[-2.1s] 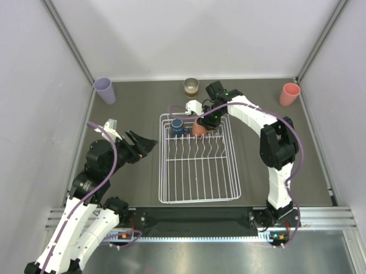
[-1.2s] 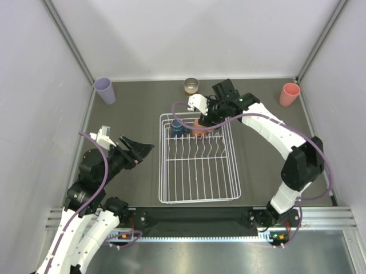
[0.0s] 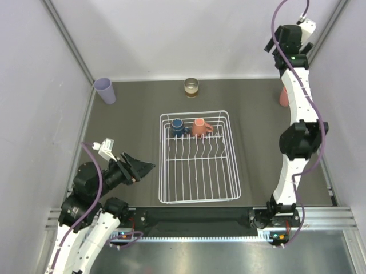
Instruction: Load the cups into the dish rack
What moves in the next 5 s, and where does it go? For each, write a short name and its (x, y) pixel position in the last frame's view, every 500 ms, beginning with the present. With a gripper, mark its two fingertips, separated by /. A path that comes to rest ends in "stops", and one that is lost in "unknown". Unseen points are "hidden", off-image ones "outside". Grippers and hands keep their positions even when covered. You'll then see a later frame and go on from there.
pink tumbler: (289, 95) (289, 95) (289, 95) (289, 95) (290, 95) (288, 92) (274, 81) (246, 83) (217, 108) (195, 130) (178, 127)
robot's left gripper: (147, 167)/(155, 164) (148, 163)/(157, 160) (149, 163)/(158, 160) (149, 163)/(158, 160) (148, 163)/(158, 160) (148, 164)/(158, 161) (151, 161)/(161, 157) (157, 151)/(165, 147) (161, 133)/(168, 130) (163, 126)/(166, 129) (166, 128)/(167, 131)
robot's right gripper: (274, 47)/(292, 57) (284, 67)/(297, 72) (282, 79)/(293, 82) (280, 86)/(289, 88) (282, 90)/(287, 91) (285, 91)/(285, 91) (277, 69)/(277, 69) (253, 67)/(253, 68) (218, 107)/(218, 107) (202, 128)/(202, 128) (184, 126)/(184, 126)

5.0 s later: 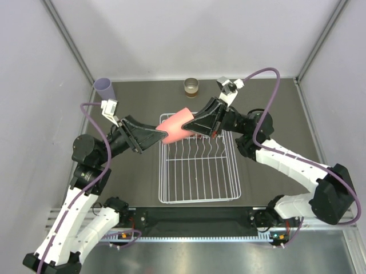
pink tumbler: (176, 126) (173, 127) (168, 128) (166, 133) (170, 145) (171, 155) (174, 159) (175, 161) (176, 164) stops
robot's left gripper: (166, 128)/(167, 131) (167, 128)/(168, 129) (161, 128)/(168, 127) (153, 139)/(165, 133) (163, 147)/(178, 142) (162, 153)/(177, 148) (165, 160)/(180, 154) (166, 160)/(181, 155) (167, 165)/(181, 160) (167, 165)/(181, 160) (166, 167)/(184, 160)
robot's right gripper: (181, 125)/(181, 125) (173, 125)/(173, 125) (176, 134)/(182, 125) (211, 141)/(228, 137) (221, 159)/(240, 155) (226, 163)/(245, 158) stops

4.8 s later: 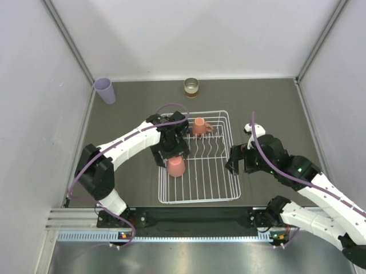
lavender tumbler: (105, 91) (105, 91) (105, 91) (105, 91) (105, 91) (105, 91) (106, 92) (105, 94) (118, 97) (142, 108) (162, 129)
robot's left gripper: (165, 166)/(184, 159) (165, 166)/(185, 158) (143, 129)/(160, 121) (120, 83)/(131, 79) (112, 78)/(121, 75) (104, 74)/(112, 72) (103, 83)/(110, 80) (108, 89)/(109, 88) (113, 95)/(114, 94) (135, 90)/(135, 89) (157, 128)/(157, 128)
robot's right gripper: (227, 165)/(246, 160) (227, 165)/(246, 159) (226, 167)/(244, 161) (225, 168)/(243, 162) (223, 170)/(240, 163) (222, 172)/(239, 164) (222, 172)/(239, 164) (222, 172)/(239, 164) (221, 170)/(239, 163) (217, 160)/(233, 155) (215, 164)/(221, 155)

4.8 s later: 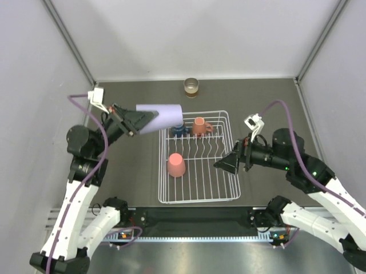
lavender tumbler: (160, 118) (165, 142) (170, 148) (169, 147) (168, 147) (166, 147) (173, 144) (198, 150) (217, 160) (216, 169) (223, 185)
robot's left gripper: (156, 111)/(156, 111) (161, 139)/(160, 139) (165, 146)/(164, 146) (164, 143)/(163, 143) (162, 143)/(162, 143) (162, 143)/(161, 143) (164, 142)/(162, 142) (145, 146)/(156, 142) (147, 150)/(157, 146) (148, 151)/(158, 148) (152, 153)/(161, 148)
robot's right gripper: (214, 163)/(225, 156) (211, 164)/(214, 155) (193, 162)/(197, 153) (183, 159)/(188, 148) (173, 156)/(180, 147) (174, 151)/(179, 143) (182, 144)/(192, 137) (198, 150)/(212, 143) (210, 161)/(223, 153) (209, 168)/(221, 159) (218, 184)/(230, 177)

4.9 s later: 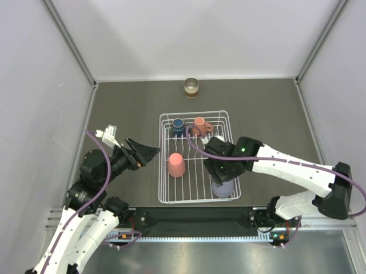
robot's left gripper: (150, 152)/(160, 148) (152, 153)/(161, 149) (153, 153)/(161, 149) (152, 154)/(160, 150) (150, 162)/(158, 160) (150, 168)/(157, 167) (149, 168)/(158, 167) (148, 167)/(157, 167) (146, 167)/(156, 167) stops
robot's right gripper: (218, 183)/(231, 176) (216, 187)/(229, 180) (214, 188)/(231, 180) (209, 180)/(229, 170) (197, 127)/(218, 121) (198, 80)/(218, 80) (193, 77)/(208, 77) (194, 75)/(208, 76) (193, 80)/(204, 81) (192, 84)/(202, 85) (193, 85)/(197, 85)

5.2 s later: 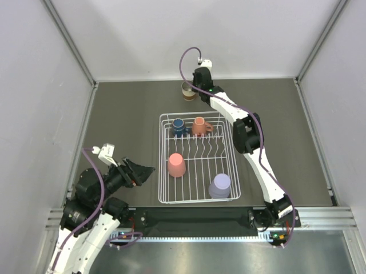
cream and brown metal cup: (189, 91) (198, 86) (207, 111) (216, 136) (224, 161) (225, 163) (226, 163) (225, 164) (224, 165) (212, 164) (202, 163)
robot's left gripper: (143, 168)/(154, 167) (140, 168)/(150, 165) (142, 166)/(149, 165) (156, 153)/(159, 152) (173, 143)/(171, 143) (205, 156)/(203, 162) (220, 163)/(219, 174) (225, 162)/(224, 170) (225, 162)/(226, 170) (200, 160)/(207, 165) (187, 162)/(203, 165)
robot's right gripper: (195, 85)/(195, 85) (205, 79)/(205, 79) (232, 71)/(233, 71) (243, 124)/(244, 123) (232, 149)/(232, 149) (231, 149)/(231, 148) (232, 149)/(232, 148) (233, 150)/(233, 150) (233, 151)/(231, 149) (233, 148)/(244, 149) (238, 157)/(256, 159)

